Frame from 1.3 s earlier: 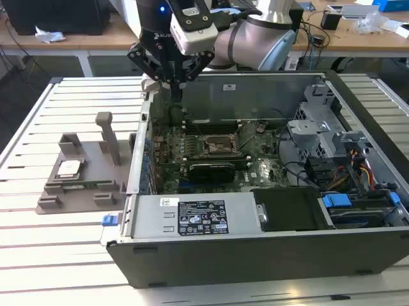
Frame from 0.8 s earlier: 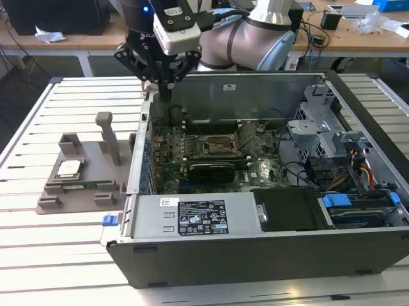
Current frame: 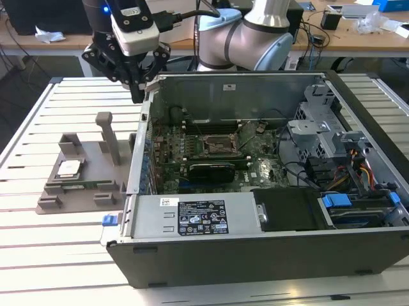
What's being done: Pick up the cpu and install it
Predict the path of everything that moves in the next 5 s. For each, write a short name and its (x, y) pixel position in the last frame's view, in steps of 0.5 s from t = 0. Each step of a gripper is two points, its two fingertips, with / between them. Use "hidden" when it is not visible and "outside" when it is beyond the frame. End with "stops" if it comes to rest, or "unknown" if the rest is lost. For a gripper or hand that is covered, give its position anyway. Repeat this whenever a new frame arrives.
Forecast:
gripper: (138, 100)/(138, 100) (129, 101)/(129, 101) (123, 101)/(123, 101) (117, 101)/(117, 101) (113, 101)/(113, 101) (110, 101)/(109, 101) (102, 101)/(102, 101) (95, 101)/(95, 101) (88, 101)/(88, 101) (81, 102)/(81, 101) (72, 102)/(71, 102)

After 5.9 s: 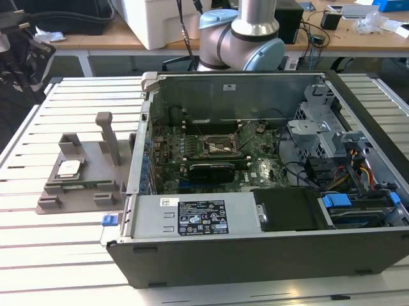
gripper: (40, 101)/(40, 101) (28, 102)/(27, 102) (17, 103)/(17, 103) (17, 103)/(17, 103) (17, 103)/(16, 103) (18, 103)/(16, 103) (28, 102)/(4, 102) (29, 102)/(3, 102) (29, 103)/(2, 103) (30, 105)/(4, 104) (31, 107)/(5, 106)

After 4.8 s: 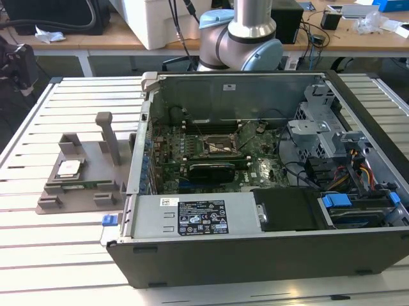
gripper: (31, 106)/(4, 106) (32, 108)/(6, 108) (33, 110)/(7, 110) (34, 111)/(8, 111) (34, 112)/(9, 112) (35, 113)/(9, 113) (35, 114)/(10, 114) (36, 116)/(11, 116) (39, 121)/(14, 121) (42, 126)/(18, 126) (45, 128)/(20, 129)

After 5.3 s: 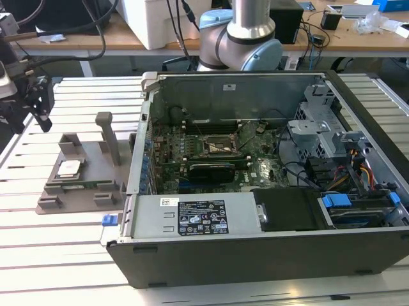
gripper: (46, 129)/(21, 130) (52, 134)/(28, 135) (55, 137)/(32, 139) (59, 141)/(36, 143) (63, 146)/(40, 148) (67, 149)/(45, 151) (70, 150)/(49, 152) (73, 155)/(52, 158) (75, 158)/(54, 161) (76, 161)/(56, 164) (77, 164)/(57, 167)

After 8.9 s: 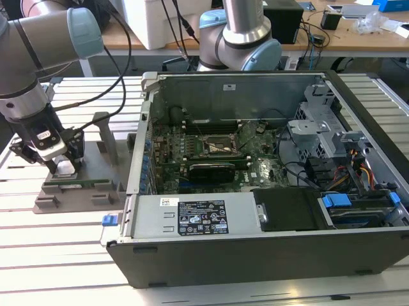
silver square CPU: (66, 168) (65, 167) (65, 166) (65, 166) (63, 164) (62, 162) (60, 159) (58, 156) (56, 153) (54, 150) (52, 147)
gripper: (76, 168)/(55, 171) (76, 168)/(55, 171) (76, 168)/(55, 171) (75, 166)/(54, 169) (73, 164)/(52, 166) (72, 161)/(51, 164) (70, 158)/(49, 160) (69, 155)/(47, 158) (68, 152)/(45, 155) (66, 149)/(43, 152) (64, 146)/(41, 148)

